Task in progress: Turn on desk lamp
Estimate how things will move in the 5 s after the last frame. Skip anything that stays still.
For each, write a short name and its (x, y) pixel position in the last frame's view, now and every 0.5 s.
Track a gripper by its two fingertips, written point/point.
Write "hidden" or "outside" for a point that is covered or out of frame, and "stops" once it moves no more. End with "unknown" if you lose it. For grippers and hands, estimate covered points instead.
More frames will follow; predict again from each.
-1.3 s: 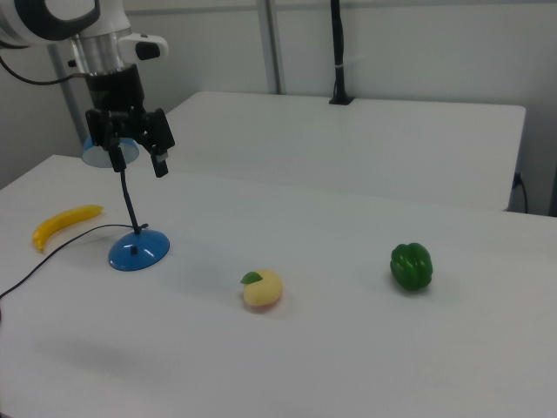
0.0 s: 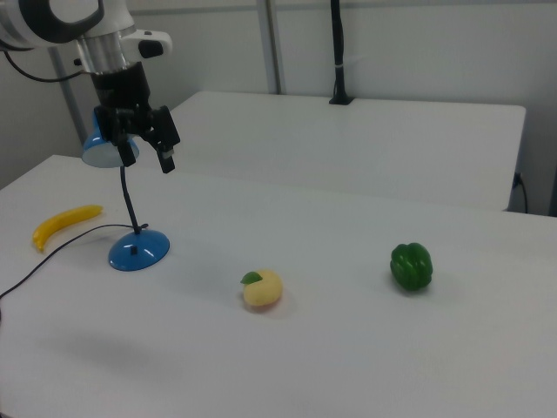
robot gripper: (130, 165)/(169, 171) (141, 173)/(160, 175) (147, 188)/(152, 186) (142, 221)/(146, 219) (137, 254)/(140, 253) (135, 257)/(138, 256) (133, 255)/(137, 254) stops

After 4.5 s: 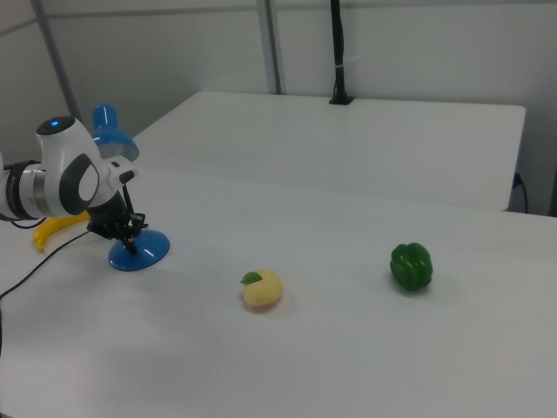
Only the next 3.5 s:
robot gripper: (132, 253)/(136, 251) (132, 253)/(136, 251) (133, 252)/(136, 250) (135, 249)/(138, 247) (138, 247)/(142, 246) (141, 246)/(145, 244) (143, 222)/(152, 222) (145, 196)/(159, 198)

